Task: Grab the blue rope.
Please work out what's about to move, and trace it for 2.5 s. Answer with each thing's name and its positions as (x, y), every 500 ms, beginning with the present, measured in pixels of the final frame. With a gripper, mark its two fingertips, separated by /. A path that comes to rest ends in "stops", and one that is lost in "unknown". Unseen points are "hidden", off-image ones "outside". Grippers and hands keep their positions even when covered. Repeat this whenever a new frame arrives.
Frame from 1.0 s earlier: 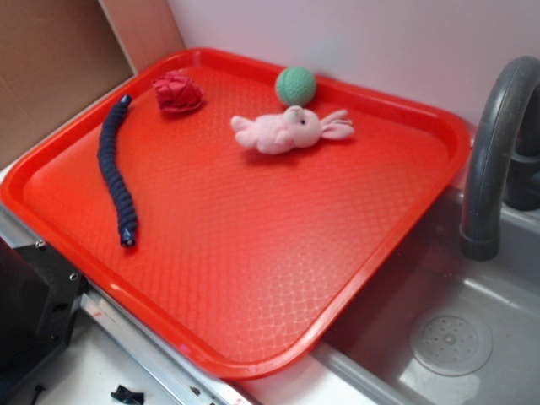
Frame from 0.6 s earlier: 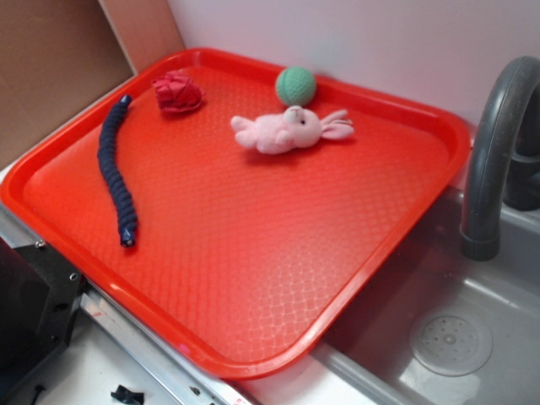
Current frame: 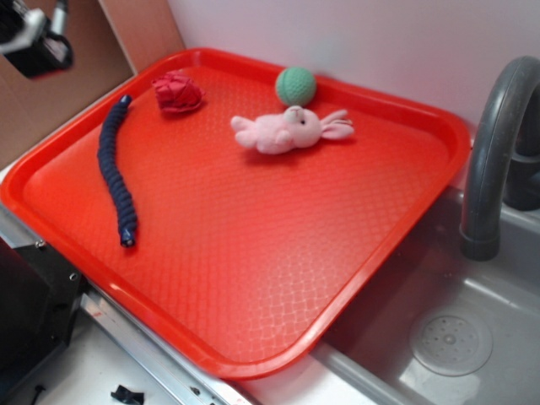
blue rope: (110, 171) (110, 171) (112, 170) (126, 167) (131, 144) (132, 117)
robot's right gripper: outside/(43, 54) (40, 128)/(105, 100) (98, 183)/(157, 162) (121, 189)/(170, 172) (121, 191)/(147, 185) (128, 131)/(152, 129)

